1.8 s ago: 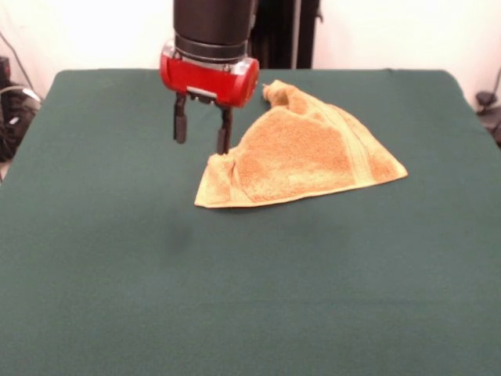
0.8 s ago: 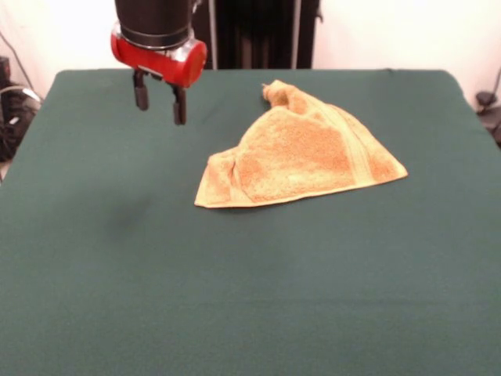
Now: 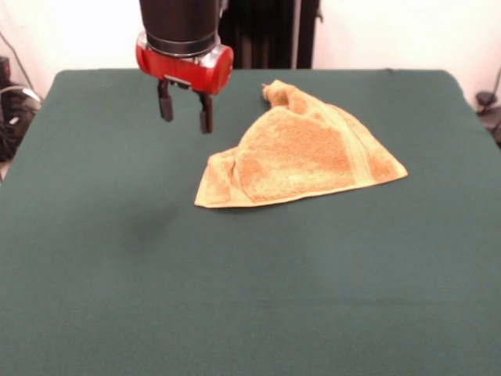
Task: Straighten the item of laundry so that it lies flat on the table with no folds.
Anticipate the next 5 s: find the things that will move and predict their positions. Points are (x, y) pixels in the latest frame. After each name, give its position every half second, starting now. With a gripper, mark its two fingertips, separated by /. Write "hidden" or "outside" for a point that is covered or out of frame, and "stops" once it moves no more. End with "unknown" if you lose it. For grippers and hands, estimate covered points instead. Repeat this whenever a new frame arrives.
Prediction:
gripper: (201, 131)/(174, 122) (208, 137)/(179, 127) (219, 145)/(189, 136) (233, 156)/(203, 147) (242, 163)/(212, 154) (251, 168)/(219, 160) (262, 173)/(228, 164) (262, 176)/(227, 167) (293, 177)/(256, 169) (333, 173)/(296, 166) (337, 173)/(301, 164)

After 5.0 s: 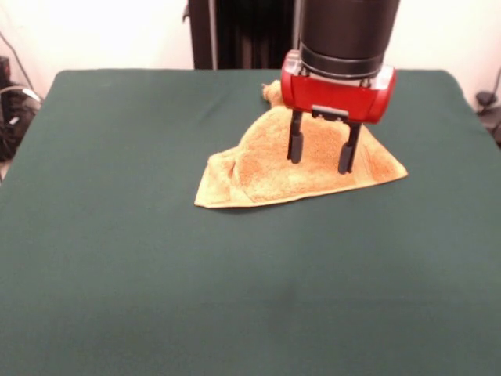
gripper: (337, 173)/(301, 164) (326, 188)/(293, 177) (317, 194)/(287, 180) (309, 192)/(280, 177) (319, 188)/(289, 172) (338, 189)/(308, 172) (349, 193)/(320, 173) (351, 203)/(326, 182) (320, 216)/(300, 192) (316, 218)/(296, 193) (337, 214)/(317, 190)

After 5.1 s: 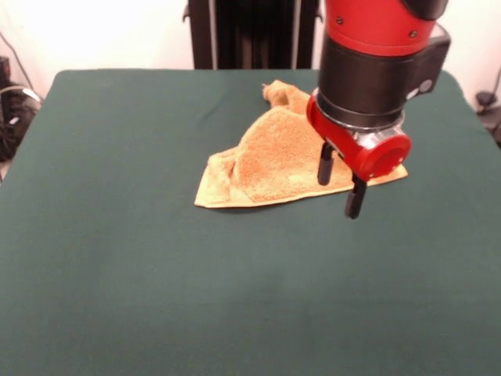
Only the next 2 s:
gripper: (342, 213)/(322, 188) (372, 200)/(357, 174) (367, 193)/(357, 166) (342, 200)/(334, 173) (286, 214)/(284, 187)

